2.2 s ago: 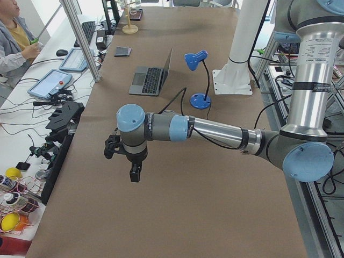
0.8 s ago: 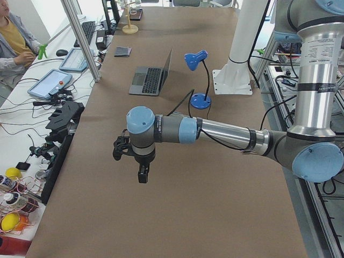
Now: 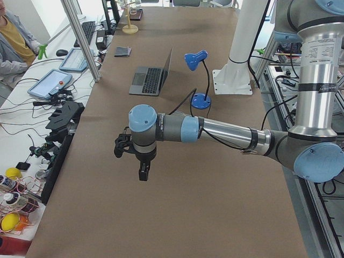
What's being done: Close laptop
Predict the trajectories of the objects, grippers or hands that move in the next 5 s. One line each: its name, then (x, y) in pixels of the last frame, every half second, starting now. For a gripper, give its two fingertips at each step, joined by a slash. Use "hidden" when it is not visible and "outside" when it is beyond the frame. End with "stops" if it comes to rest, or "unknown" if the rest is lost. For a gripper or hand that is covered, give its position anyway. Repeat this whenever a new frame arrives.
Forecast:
left gripper: (143, 181)/(144, 180) (144, 158)/(145, 157) (146, 135)/(147, 133) (160, 102)/(161, 101) (169, 86)/(170, 86) (173, 82)/(174, 82) (174, 80)/(174, 80) (173, 78)/(174, 78) (171, 76)/(172, 76) (168, 75)/(169, 74) (164, 73)/(165, 72)
right gripper: outside outside outside (177, 28)/(178, 27) (180, 36)/(182, 35) (182, 43)/(183, 42) (181, 45)/(182, 45) (179, 47)/(180, 46) (177, 47)/(177, 47) (175, 48)/(175, 47) (170, 48)/(171, 47)

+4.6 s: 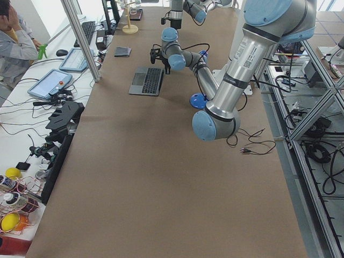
left gripper: (167, 74)/(168, 74) (163, 72)/(164, 72) (157, 72)/(158, 72) (149, 75)/(149, 75) (140, 79)/(141, 78) (136, 84)/(137, 83) (133, 89)/(133, 88) (128, 92)/(129, 92) (123, 95)/(126, 95) (121, 114)/(125, 114) (126, 158)/(131, 157)
right gripper: (174, 48)/(175, 47) (169, 48)/(170, 47) (163, 49)/(163, 48) (154, 52)/(154, 52) (145, 56)/(145, 56) (141, 61)/(142, 61) (139, 67)/(139, 66) (140, 54)/(141, 53) (142, 38)/(143, 37) (144, 27)/(145, 26) outside

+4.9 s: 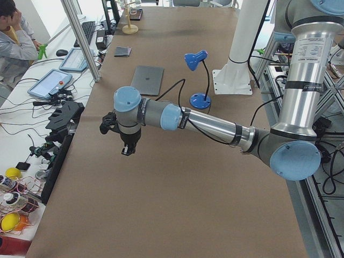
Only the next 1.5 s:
left gripper: (125, 155)/(130, 154) (132, 169)/(136, 169) (139, 184)/(142, 184) (143, 191)/(146, 191)

